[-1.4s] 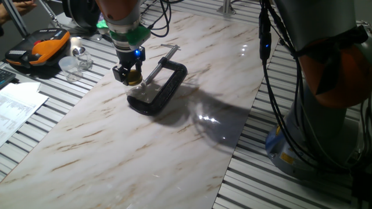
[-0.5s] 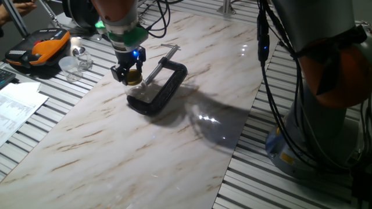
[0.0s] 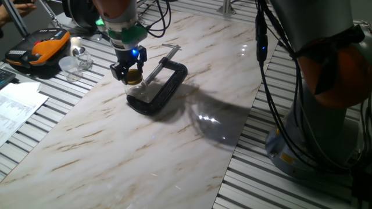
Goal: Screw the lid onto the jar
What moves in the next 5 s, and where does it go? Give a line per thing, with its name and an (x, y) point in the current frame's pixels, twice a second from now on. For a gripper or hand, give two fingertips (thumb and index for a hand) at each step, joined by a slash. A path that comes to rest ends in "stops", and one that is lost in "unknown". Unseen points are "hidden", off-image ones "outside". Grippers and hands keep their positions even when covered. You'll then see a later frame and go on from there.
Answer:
human hand: (29, 5)/(35, 6) (29, 5)/(35, 8) (29, 6)/(35, 9) (29, 6)/(35, 10) (29, 7)/(36, 11) (30, 8)/(36, 12) (30, 9)/(36, 13) stops

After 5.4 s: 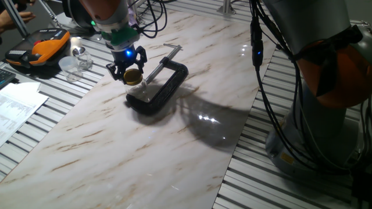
human hand: (29, 12)/(35, 16) (29, 13)/(35, 17) (29, 14)/(35, 17) (29, 15)/(35, 18) (29, 16)/(35, 19) (29, 17)/(35, 21) (27, 21)/(33, 25) (21, 32)/(24, 37) (10, 48)/(8, 56) outside outside
gripper: (124, 81)/(140, 72) (125, 81)/(140, 72) (125, 81)/(141, 72) (125, 80)/(141, 72) (125, 80)/(141, 72) (125, 80)/(141, 72) (122, 81)/(143, 70) (122, 80)/(142, 69) (121, 80)/(138, 68) (126, 75)/(137, 65) (129, 73)/(134, 66)

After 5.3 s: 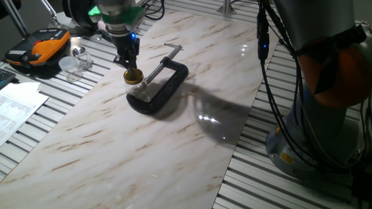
gripper: (130, 71)/(134, 67) (129, 72)/(133, 67) (126, 75)/(135, 63) (126, 76)/(135, 63) (125, 77)/(135, 64) (124, 78)/(135, 64) (126, 79)/(138, 64) stops

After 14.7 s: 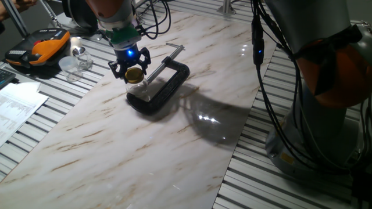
gripper: (126, 81)/(143, 73) (126, 81)/(143, 74) (124, 81)/(145, 72) (123, 79)/(144, 69) (124, 76)/(142, 65) (122, 78)/(138, 65) (123, 80)/(135, 65) (125, 80)/(134, 65) (128, 80)/(133, 67) (127, 80)/(134, 64) (129, 81)/(136, 65)

